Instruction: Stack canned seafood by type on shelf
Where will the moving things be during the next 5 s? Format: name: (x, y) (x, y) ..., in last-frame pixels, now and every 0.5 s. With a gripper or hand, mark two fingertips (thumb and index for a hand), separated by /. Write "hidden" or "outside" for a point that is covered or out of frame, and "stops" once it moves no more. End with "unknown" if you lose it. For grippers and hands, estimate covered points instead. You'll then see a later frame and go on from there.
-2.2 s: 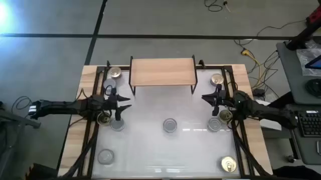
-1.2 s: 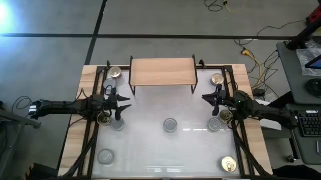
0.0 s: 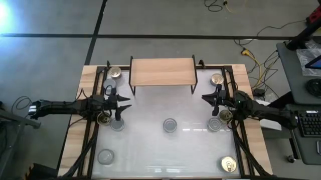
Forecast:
robot's left gripper: (131, 100)/(132, 105) (131, 100)/(132, 105) (131, 100)/(132, 105) (131, 100)/(132, 105) (131, 100)/(132, 105) (131, 100)/(132, 105) (131, 100)/(132, 105) (131, 100)/(132, 105) (132, 104)/(130, 109) (146, 113)/(144, 120) (163, 116)/(163, 123)
robot's right gripper: (201, 98)/(201, 98) (201, 98)/(201, 98) (201, 98)/(201, 98) (201, 98)/(201, 97) (201, 95)/(201, 94) (192, 112)/(192, 111) (183, 120)/(182, 114) (175, 123)/(173, 111) (176, 129)/(174, 115) (180, 131)/(178, 118) (181, 132)/(179, 119)

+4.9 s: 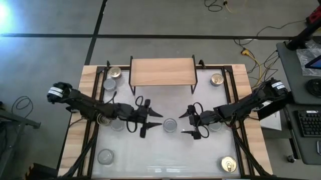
silver can: (170, 125) (170, 125) (170, 125) (170, 125) (170, 125) (169, 125) (169, 125) (169, 125) (169, 124) (171, 117) (177, 82)
robot's left gripper: (163, 117)/(163, 124) (164, 117)/(164, 122) (159, 111)/(162, 119) (156, 113)/(159, 120) (157, 119)/(160, 126) (159, 120)/(162, 126) (159, 120)/(162, 126) (159, 119)/(162, 126) (160, 118)/(163, 125) (155, 121)/(159, 128) (158, 118)/(162, 125)
robot's right gripper: (181, 132)/(179, 118) (181, 132)/(180, 120) (181, 131)/(179, 119) (179, 130)/(178, 118) (173, 132)/(172, 120) (170, 131)/(169, 119) (170, 131)/(169, 119) (169, 131)/(168, 119) (169, 131)/(168, 119) (173, 128)/(172, 117) (176, 88)/(179, 77)

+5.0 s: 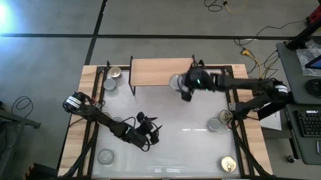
silver can: (177, 82) (177, 69) (180, 71) (183, 70) (185, 69) (185, 69) (184, 66) (182, 64) stops
human hand: outside outside (212, 179)/(214, 173) (216, 179)/(219, 174) (218, 179)/(221, 174) (221, 179)/(225, 174) (213, 174)/(218, 167) (213, 174)/(217, 166) outside outside outside
robot's left gripper: (158, 118)/(162, 125) (157, 120)/(161, 128) (157, 121)/(161, 129) (157, 121)/(161, 128) (158, 119)/(163, 126) (158, 119)/(163, 126) (159, 119)/(163, 126) (160, 121)/(164, 128) (162, 122)/(166, 130) (165, 124)/(168, 133) (165, 124)/(168, 133)
robot's right gripper: (176, 88)/(179, 77) (177, 75)/(180, 65) (180, 77)/(183, 66) (185, 77)/(188, 66) (185, 76)/(188, 64) (185, 69)/(188, 57) (183, 68)/(186, 56) (181, 65)/(185, 53) (190, 83)/(194, 71) (210, 117)/(216, 105) (213, 126)/(218, 115)

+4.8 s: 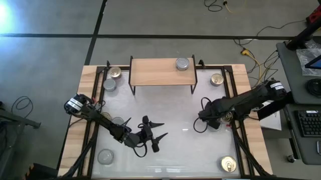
silver can: (214, 125) hidden hidden (185, 130) (183, 129) (183, 129) (182, 129) (181, 128) (181, 117) (181, 97) (180, 87)
robot's left gripper: (165, 124)/(168, 133) (165, 124)/(168, 133) (163, 129)/(166, 138) (166, 127)/(169, 134) (169, 130)/(171, 138) (171, 127)/(173, 135) (176, 126)/(178, 133) (176, 126)/(178, 133) (163, 122)/(166, 130) (156, 120)/(160, 128) (156, 122)/(161, 130)
robot's right gripper: (217, 121)/(223, 110) (204, 130)/(208, 118) (186, 138)/(186, 125) (195, 137)/(198, 125) (190, 126)/(192, 114) (187, 138)/(188, 125) (180, 136)/(181, 124) (180, 135)/(181, 123) (180, 130)/(181, 118) (177, 91)/(182, 79) (177, 82)/(182, 71)

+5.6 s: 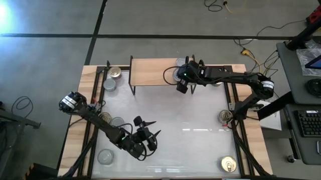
robot's left gripper: (157, 122)/(161, 129) (157, 121)/(161, 129) (157, 121)/(161, 129) (157, 121)/(161, 129) (155, 115)/(161, 122) (166, 122)/(169, 129) (167, 103)/(170, 109) (173, 83)/(176, 88) (173, 68)/(176, 73) (178, 71)/(179, 74) (183, 76)/(183, 76)

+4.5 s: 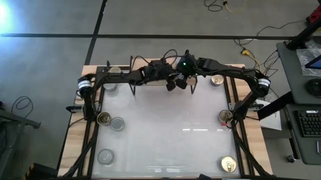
robot's left gripper: (178, 71)/(179, 74) (183, 76)/(183, 76) (184, 78)/(184, 78) (184, 78)/(184, 78) (184, 78)/(184, 78) (186, 71)/(186, 71) (167, 79)/(167, 79) (154, 92)/(154, 92) (150, 92)/(150, 92) (150, 95)/(150, 95) (151, 97)/(151, 97)
robot's right gripper: (176, 80)/(181, 70) (176, 81)/(180, 70) (177, 82)/(182, 71) (179, 82)/(183, 72) (181, 81)/(185, 70) (183, 78)/(188, 66) (178, 76)/(182, 66) (178, 75)/(180, 72) (181, 72)/(181, 71) (181, 61)/(182, 59) (178, 62)/(179, 60)

